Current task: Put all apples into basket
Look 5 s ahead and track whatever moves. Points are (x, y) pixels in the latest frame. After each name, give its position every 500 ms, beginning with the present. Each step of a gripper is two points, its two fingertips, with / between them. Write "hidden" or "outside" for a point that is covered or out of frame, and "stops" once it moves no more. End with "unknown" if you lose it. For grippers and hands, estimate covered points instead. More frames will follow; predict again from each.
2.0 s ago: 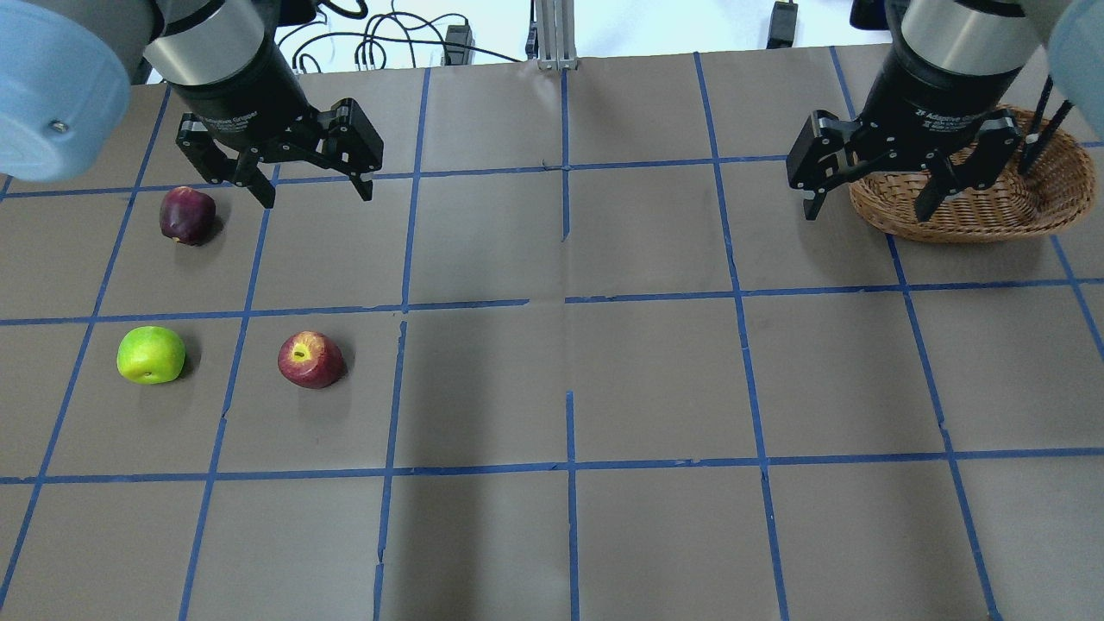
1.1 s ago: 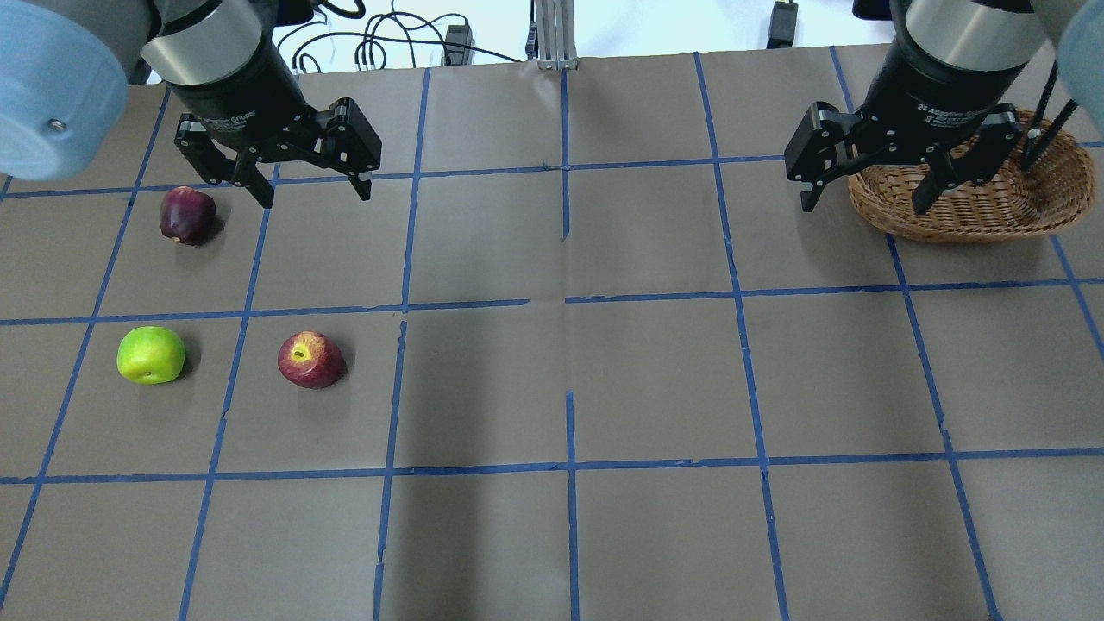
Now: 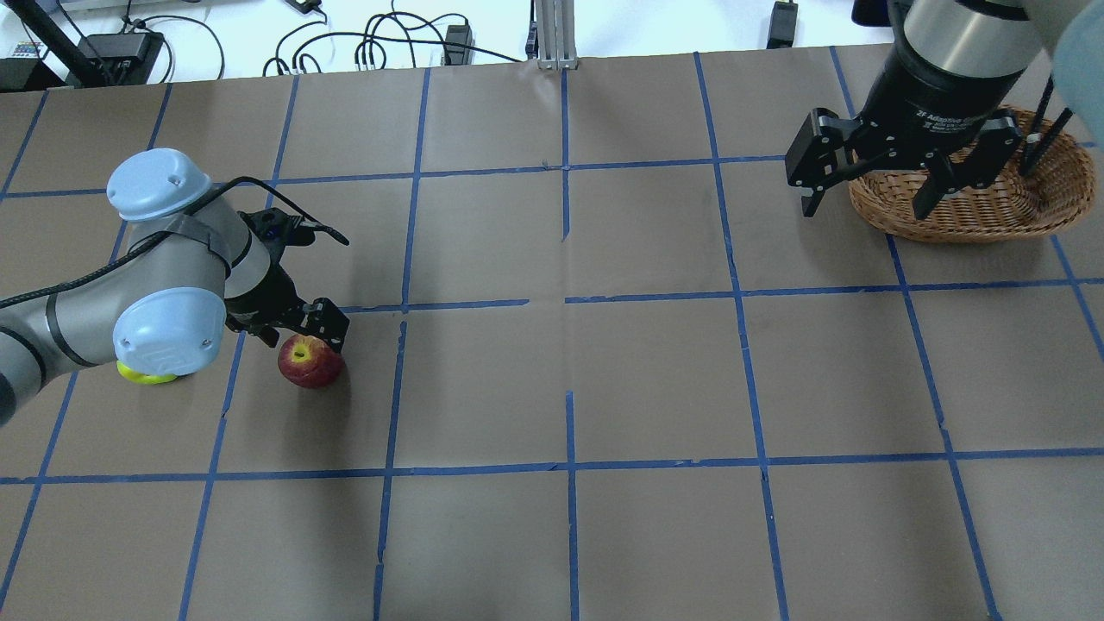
red-yellow apple: (310, 359) (310, 359) (335, 343) (507, 303) (571, 305) stops
robot's left gripper: (280, 343)/(339, 347) (283, 361)/(341, 366) (318, 348)/(366, 342) (482, 308)/(529, 288) (546, 318)/(593, 296) (484, 267)/(541, 239) (277, 251)/(345, 240) (125, 287)/(185, 292) (112, 337)/(165, 349) (141, 359)/(189, 371) (152, 318)/(200, 326)
robot's right gripper: (809, 209)/(911, 212) (809, 209)/(911, 212) (812, 207)/(913, 210) (809, 218)/(908, 221) (792, 230)/(884, 234) (759, 250)/(840, 256) (659, 251)/(730, 262) (568, 284)/(632, 294) (545, 301)/(607, 311) (538, 301)/(597, 309) (549, 298)/(600, 302)

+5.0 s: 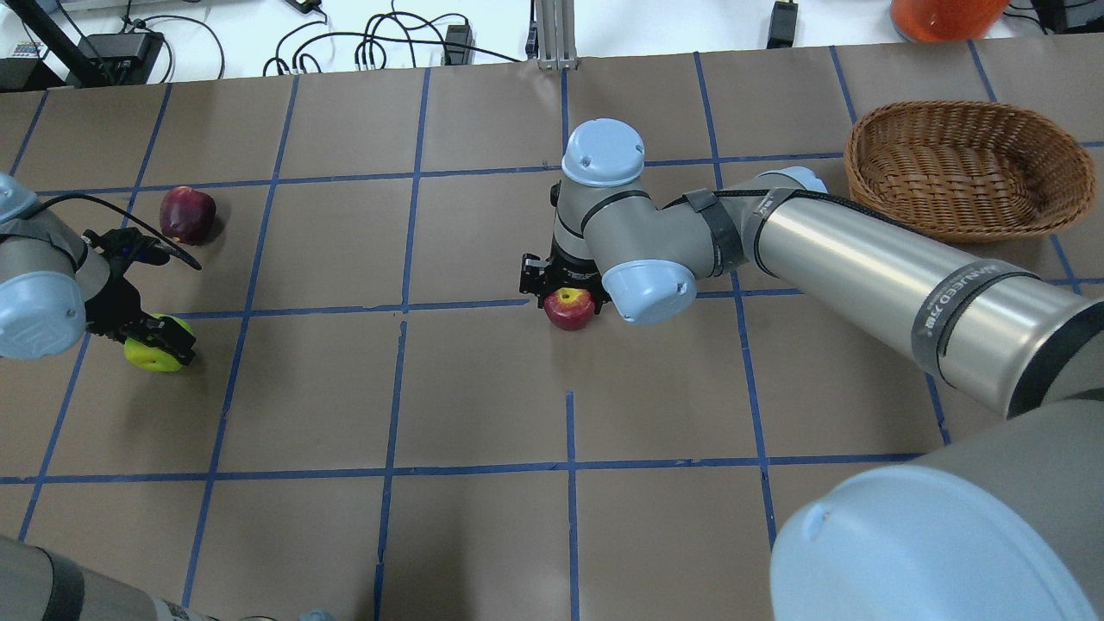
red-yellow apple: (569, 302) (656, 229) (812, 145) (918, 152) (1004, 159) (1025, 166) (1033, 171) stops
green apple: (157, 345) (297, 272) (497, 256) (539, 277) (569, 291) stops
robot's left gripper: (152, 318)/(200, 326) (288, 266)/(343, 257) (504, 275)/(557, 257) (543, 306)/(596, 290) (489, 253)/(549, 229) (294, 157)/(359, 142) (173, 158)/(226, 171) (161, 189)/(205, 208) (171, 206)/(213, 224) (170, 209)/(207, 224) (163, 222)/(207, 229)
robot's right gripper: (549, 298)/(600, 302) (608, 219)/(663, 226) (798, 135)/(859, 137) (941, 147)/(1000, 142) (975, 163)/(1032, 159) (996, 171)/(1052, 168) (999, 159)/(1068, 155) (864, 137)/(931, 126) (654, 199)/(713, 173) (571, 281)/(625, 249) (552, 298)/(603, 267)

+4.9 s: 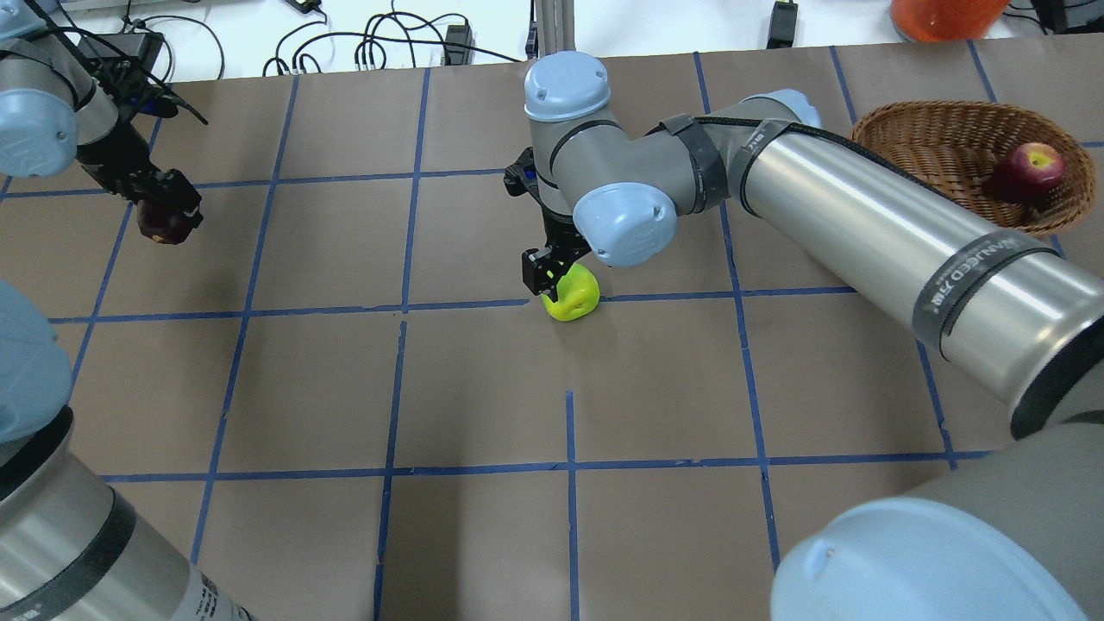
green apple: (569, 291) (573, 289) (577, 287) (644, 246) (804, 175) (939, 139) (963, 161) (964, 173) stops
dark red apple: (166, 216) (280, 240) (395, 264) (450, 287) (514, 310) (571, 317) (578, 300) (570, 290) (573, 292) stops
robot's left gripper: (159, 214)/(200, 224) (216, 240)/(268, 240) (377, 265)/(434, 258) (434, 295)/(487, 283) (506, 322)/(559, 308) (548, 314)/(598, 301) (548, 300)/(602, 286) (485, 272)/(550, 262) (365, 256)/(447, 248) (274, 230)/(361, 228) (261, 248)/(350, 244)
robot's right gripper: (556, 297)/(607, 265) (553, 306)/(602, 275) (554, 307)/(599, 278) (611, 261)/(657, 238) (815, 162)/(872, 151) (915, 144)/(976, 138) (932, 164)/(989, 160) (941, 170)/(1003, 167) (911, 144)/(979, 142) (731, 165)/(797, 154) (591, 243)/(654, 223)

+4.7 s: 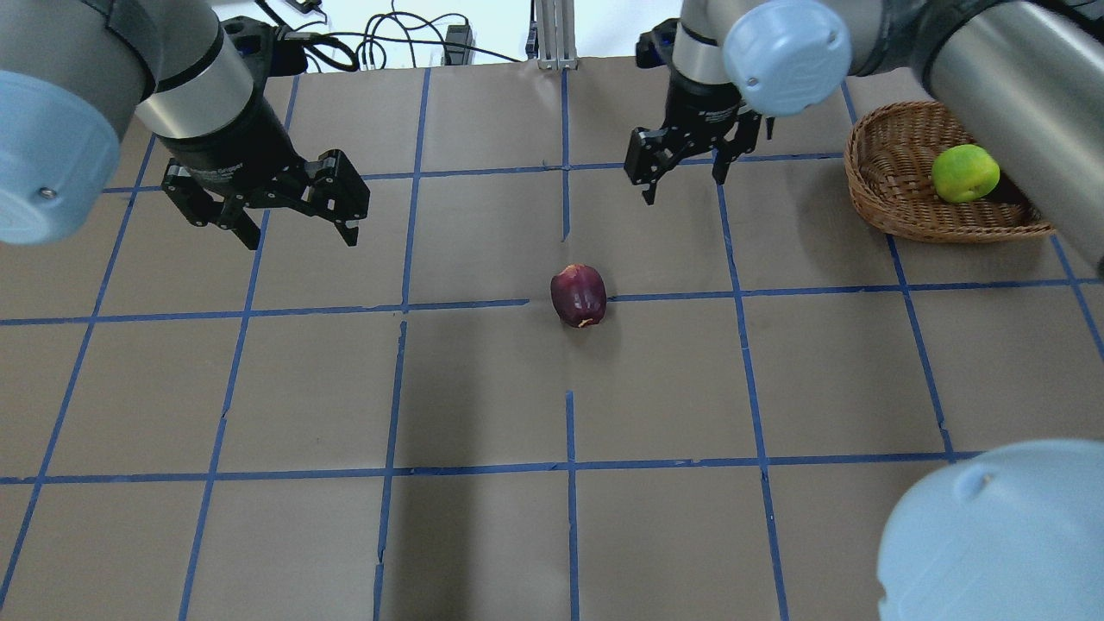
dark red apple: (578, 295) (578, 295) (578, 295) (581, 284) (585, 268) (589, 252) (740, 155) (890, 144) (926, 166) (914, 166) (901, 166)
robot's left gripper: (263, 242)/(352, 238) (258, 241)/(348, 237) (256, 224)/(345, 223) (257, 220)/(346, 218) (258, 218)/(346, 216) (257, 217)/(346, 215) (257, 195)/(345, 193) (254, 185)/(343, 181) (254, 196)/(343, 192) stops
robot's right gripper: (652, 200)/(716, 183) (566, 267)/(627, 246) (553, 289)/(610, 270) (554, 303)/(609, 284) (554, 309)/(607, 290) (561, 271)/(608, 255) (709, 159)/(764, 153) (866, 146)/(921, 142) (897, 164)/(952, 157) (906, 143)/(972, 133) (886, 131)/(965, 119)

